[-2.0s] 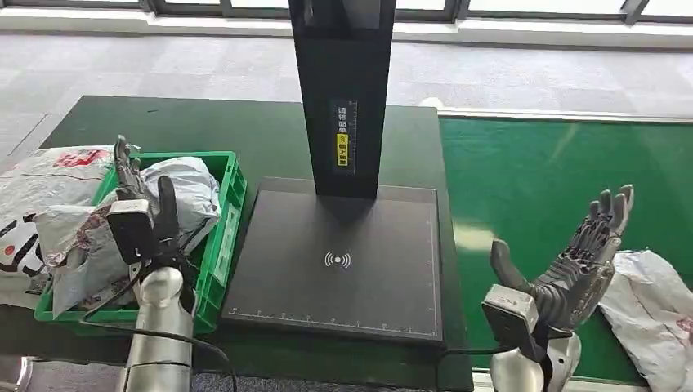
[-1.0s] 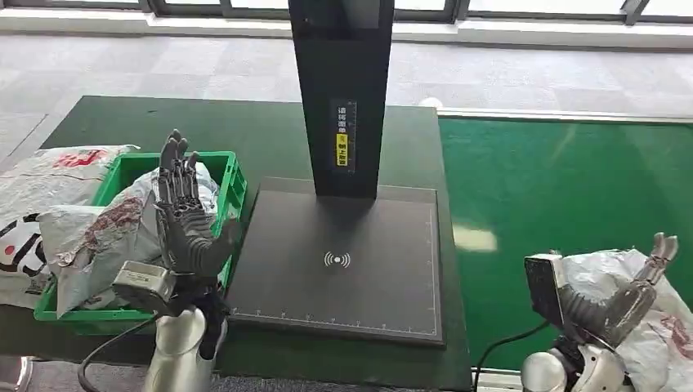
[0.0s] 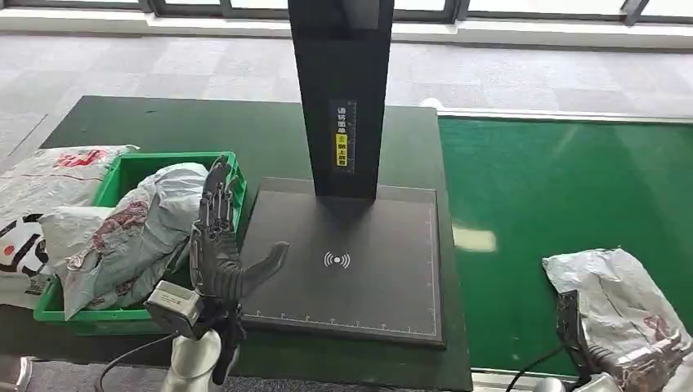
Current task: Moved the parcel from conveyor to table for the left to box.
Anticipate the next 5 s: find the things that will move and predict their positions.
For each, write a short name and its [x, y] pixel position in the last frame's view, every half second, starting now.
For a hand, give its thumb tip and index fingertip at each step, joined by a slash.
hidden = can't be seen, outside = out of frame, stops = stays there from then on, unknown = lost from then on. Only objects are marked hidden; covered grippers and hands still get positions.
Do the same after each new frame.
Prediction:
grey plastic mailer parcel: [619, 317] [612, 317] [605, 317] [597, 316] [586, 313] [561, 285] [528, 242] [449, 227] [405, 234] [381, 244] [368, 250]
left robot hand: [284, 246]/[222, 159] [284, 248]/[222, 161] [281, 249]/[219, 163] [282, 249]/[219, 164] [282, 251]/[220, 165] [284, 255]/[224, 171] [288, 259]/[230, 177] [292, 262]/[235, 181] stops
right robot hand: [579, 316]/[684, 341] [574, 315]/[672, 343] [565, 311]/[653, 332] [568, 314]/[627, 321] [567, 317]/[602, 312] [548, 296]/[577, 286] [522, 260]/[551, 246] [451, 248]/[475, 229] [411, 253]/[431, 231] [377, 262]/[407, 218] [360, 267]/[400, 201]

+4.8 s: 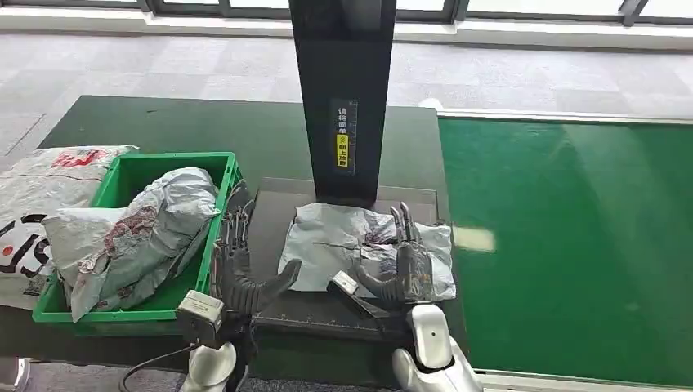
grey plastic mailer parcel: [368, 250] [368, 250] [368, 250] [368, 250] [367, 251] [362, 253] [356, 253] [350, 232] [314, 180] [201, 148] [131, 172]
left robot hand: [297, 263]/[241, 185] [292, 259]/[233, 184] [316, 255]/[279, 192] [339, 250]/[326, 200] [357, 248]/[362, 210] [358, 252]/[358, 228] [356, 251]/[353, 236] [347, 232]/[341, 216] [297, 193]/[286, 175] [175, 170]/[159, 157] [112, 183]/[93, 172]
right robot hand: [356, 267]/[394, 208] [365, 267]/[409, 192] [409, 259]/[500, 180] [453, 251]/[591, 168] [488, 245]/[664, 159] [488, 245]/[664, 159] [489, 245]/[665, 159] [493, 245]/[672, 160] [502, 245]/[685, 163] stops

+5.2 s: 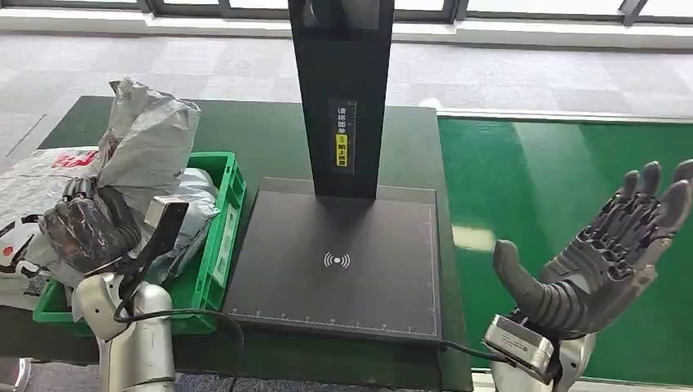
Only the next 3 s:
grey plastic mailer parcel: [127, 183] [133, 210] [141, 223] [144, 228] stops
left robot hand: [107, 189]/[89, 180] [125, 195]/[92, 168] [128, 199]/[61, 160] [126, 195]/[28, 164] [155, 188]/[36, 157] [210, 216]/[96, 149] [244, 246]/[143, 148]
right robot hand: [504, 245]/[686, 165] [493, 243]/[666, 161] [486, 241]/[649, 160] [484, 240]/[641, 160] [468, 243]/[602, 165] [422, 251]/[519, 169] [387, 258]/[461, 170]

